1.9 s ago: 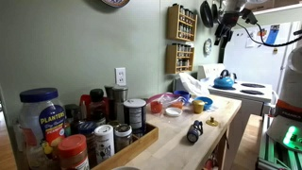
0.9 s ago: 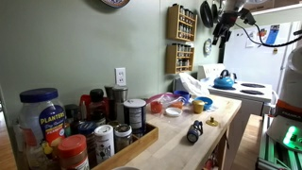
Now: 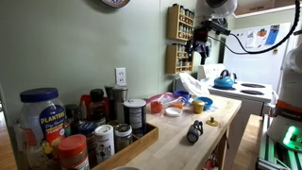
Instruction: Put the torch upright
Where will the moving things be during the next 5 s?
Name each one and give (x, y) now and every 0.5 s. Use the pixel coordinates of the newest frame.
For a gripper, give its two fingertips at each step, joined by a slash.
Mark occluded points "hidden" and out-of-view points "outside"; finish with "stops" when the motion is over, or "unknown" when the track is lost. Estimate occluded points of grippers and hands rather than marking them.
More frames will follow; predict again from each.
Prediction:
dark blue torch: (194, 132) (194, 132) (194, 132) (194, 132) (194, 132) (194, 132) (194, 132) (191, 131) (182, 126) (179, 119) (182, 116)
gripper: (202, 65)/(190, 63) (200, 71)/(186, 68) (200, 91)/(183, 88) (204, 98)/(187, 95) (207, 108)/(189, 105) (207, 119)/(189, 114) (206, 125)/(189, 120) (199, 125)/(192, 123) (191, 120)/(185, 118) (187, 112)/(181, 111) (191, 109)/(186, 108)

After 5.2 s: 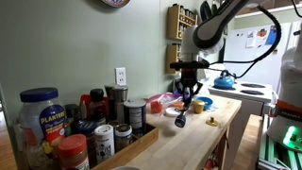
dark blue torch: (183, 114) (184, 108) (187, 108) (193, 106) (195, 106) (194, 106) (193, 108) stops
gripper: (190, 103)/(185, 103) (191, 96)/(185, 96) (193, 96)/(187, 95) (198, 92)/(192, 91) (199, 93)/(194, 93) (197, 94)/(192, 93) (196, 96)/(192, 94) (197, 96)/(188, 94) (198, 94)/(183, 90) (200, 77)/(183, 77) (198, 71)/(180, 72)

